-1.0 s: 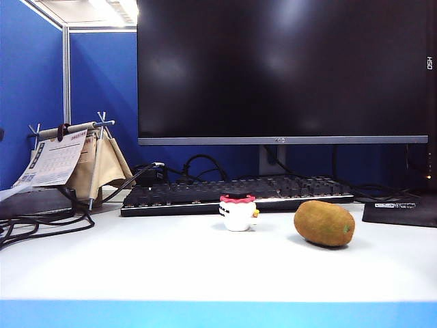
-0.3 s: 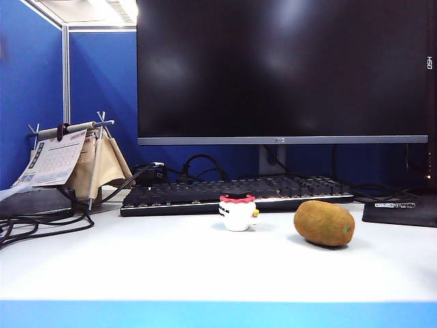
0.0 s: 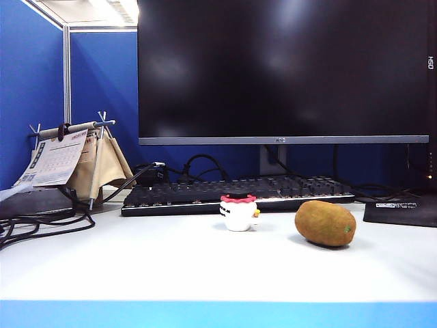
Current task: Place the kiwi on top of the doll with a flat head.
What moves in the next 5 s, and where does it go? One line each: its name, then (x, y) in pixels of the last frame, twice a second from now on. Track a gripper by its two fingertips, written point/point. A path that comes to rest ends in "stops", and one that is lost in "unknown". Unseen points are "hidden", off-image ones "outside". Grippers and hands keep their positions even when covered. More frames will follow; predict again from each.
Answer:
brown kiwi: (324, 223) (324, 223) (324, 223) (324, 223) (324, 223) (305, 198) (281, 164) (255, 128) (246, 143) (243, 164) (242, 174)
robot's left gripper: outside (21, 88)/(59, 46) (36, 65)/(71, 18) (36, 65)/(71, 18) (34, 67)/(69, 20) (35, 66)/(69, 19) (35, 67)/(69, 20) (32, 68)/(69, 25) (36, 64)/(73, 21) (37, 63)/(74, 20) (34, 66)/(71, 23)
robot's right gripper: outside (377, 12)/(406, 30) (321, 108)/(362, 123) (301, 175)/(339, 182) (302, 211)/(341, 219) (305, 234)/(338, 240) (298, 231)/(322, 238) (239, 132)/(260, 141) (230, 151)/(252, 158) (229, 173)/(251, 179) (227, 183)/(249, 188)

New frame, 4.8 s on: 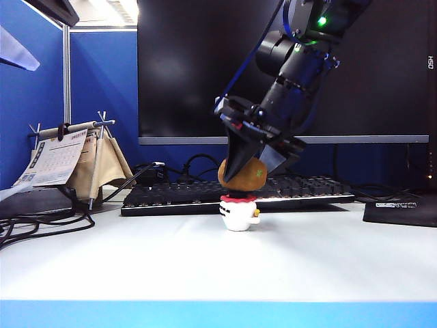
robot's left gripper: (35, 65)/(72, 23) (33, 67)/(70, 25) (36, 63)/(73, 21) (42, 59)/(80, 17) (42, 58)/(80, 20) (12, 27)/(40, 7) outside outside outside outside outside
robot's right gripper: (228, 183)/(249, 188) (227, 182)/(249, 188) (226, 182)/(250, 189) (217, 178)/(252, 188) (211, 134)/(244, 146) outside/(259, 13) outside outside outside outside outside

